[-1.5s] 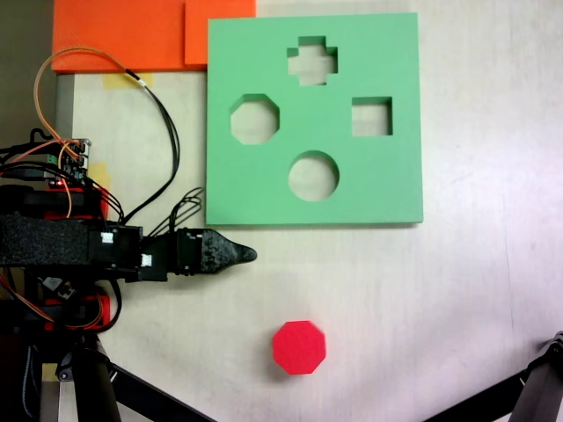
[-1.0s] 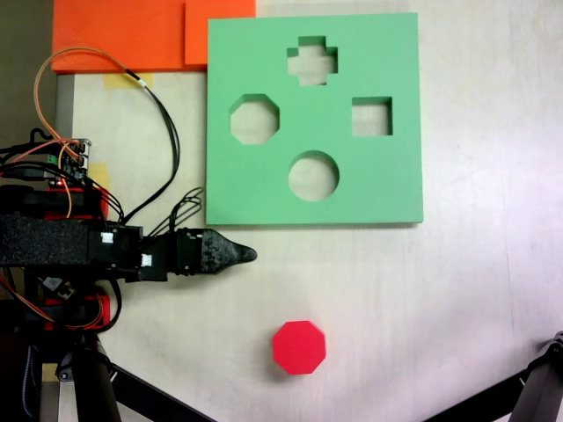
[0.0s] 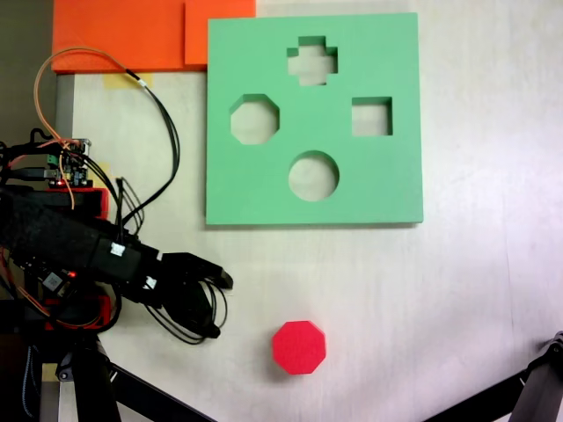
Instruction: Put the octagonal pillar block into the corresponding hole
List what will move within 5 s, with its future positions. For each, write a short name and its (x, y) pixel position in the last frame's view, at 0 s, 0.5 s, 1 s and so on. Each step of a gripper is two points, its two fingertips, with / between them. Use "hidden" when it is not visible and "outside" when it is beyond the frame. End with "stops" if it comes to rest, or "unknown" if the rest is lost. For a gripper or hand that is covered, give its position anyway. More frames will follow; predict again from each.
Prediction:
red octagonal pillar block: (299, 347) (299, 347) (299, 347) (299, 347) (299, 347) (299, 347) (299, 347) (298, 344) (292, 335) (270, 289) (260, 197)
gripper: (233, 317)/(211, 283) (247, 303)/(220, 268) (312, 322)/(237, 253) (318, 349)/(251, 278) (319, 369)/(258, 296) (321, 370)/(262, 299) (307, 352)/(264, 302) (291, 347)/(253, 298) (287, 342)/(250, 295) (271, 299)/(227, 256) (271, 205)/(214, 182)

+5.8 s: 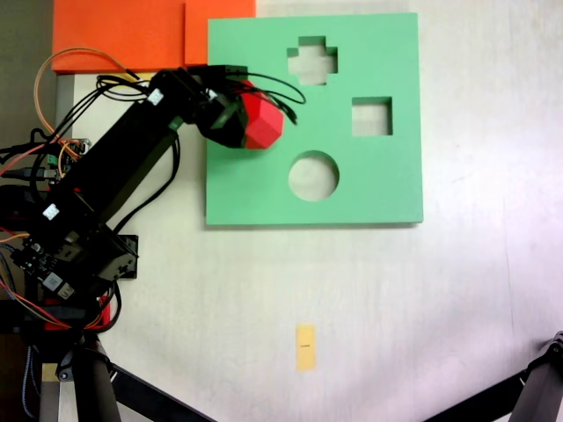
gripper: (273, 130)/(214, 124) (267, 123)/(209, 119) (270, 122)/(212, 118) (271, 117)/(213, 114) (269, 121)/(211, 118) (272, 117)/(214, 115) (272, 118)/(214, 117) (284, 124)/(228, 119) (294, 133)/(228, 126) (308, 126)/(217, 118) (306, 146)/(214, 140)

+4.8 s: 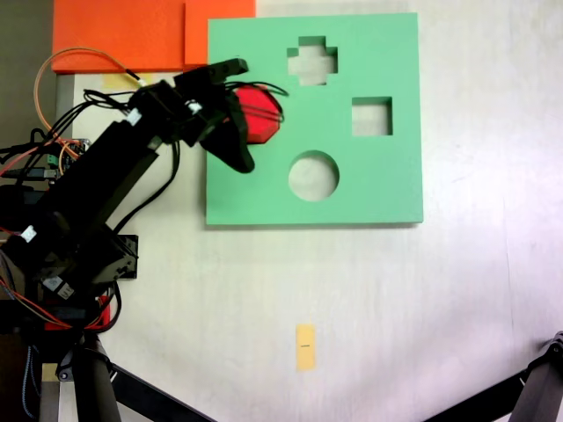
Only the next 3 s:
gripper: (302, 117)/(207, 115) (296, 213)/(240, 202) (292, 248)/(270, 249) (264, 252)/(233, 253) (247, 255)/(211, 255) stops

